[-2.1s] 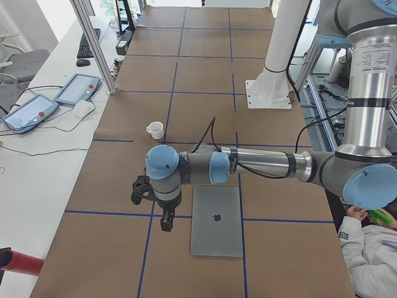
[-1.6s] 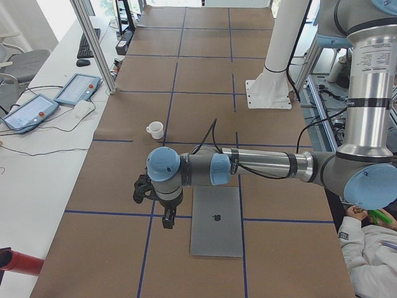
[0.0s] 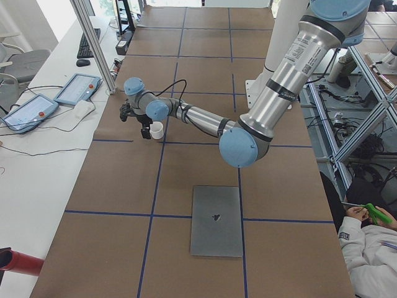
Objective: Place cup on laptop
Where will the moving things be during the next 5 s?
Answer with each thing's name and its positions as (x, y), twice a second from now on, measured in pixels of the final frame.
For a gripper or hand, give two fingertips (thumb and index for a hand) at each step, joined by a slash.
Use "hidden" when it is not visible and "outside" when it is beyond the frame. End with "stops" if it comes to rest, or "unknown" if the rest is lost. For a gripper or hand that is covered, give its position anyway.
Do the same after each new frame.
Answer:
white cup: (156, 130) (156, 130) (155, 130) (155, 129) (154, 129) (161, 146) (176, 172) (203, 202) (213, 214) (216, 215) (217, 214)
green-handled tool: (376, 213) (376, 213) (378, 215) (380, 217) (382, 219) stops
robot gripper: (146, 139)/(148, 137) (142, 139)/(143, 137) (142, 137)/(143, 135) (143, 135)/(143, 133) (143, 133)/(144, 131) (149, 149)/(150, 147) (163, 175)/(164, 173) (190, 210)/(191, 208) (202, 223)/(203, 221) (206, 225)/(206, 223) (207, 224)/(208, 222)
human hand on the right: (374, 217)/(376, 207) (374, 217)/(376, 207) (377, 216)/(377, 207) (381, 214)/(379, 207) (384, 213)/(381, 207) (383, 211)/(380, 206) (381, 210)/(379, 205) outside outside outside outside

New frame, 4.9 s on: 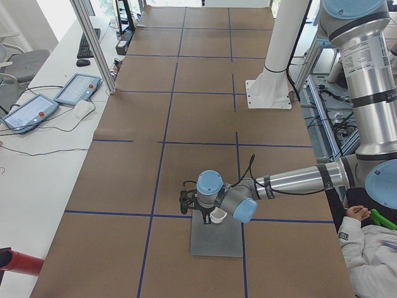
robot gripper: (207, 224)/(208, 222) (206, 224)/(207, 222) (205, 225)/(206, 222) (198, 227)/(199, 224) (189, 229)/(190, 226) (179, 230)/(180, 226) (166, 225)/(167, 220) (164, 225)/(165, 220) (165, 226)/(167, 222) stops

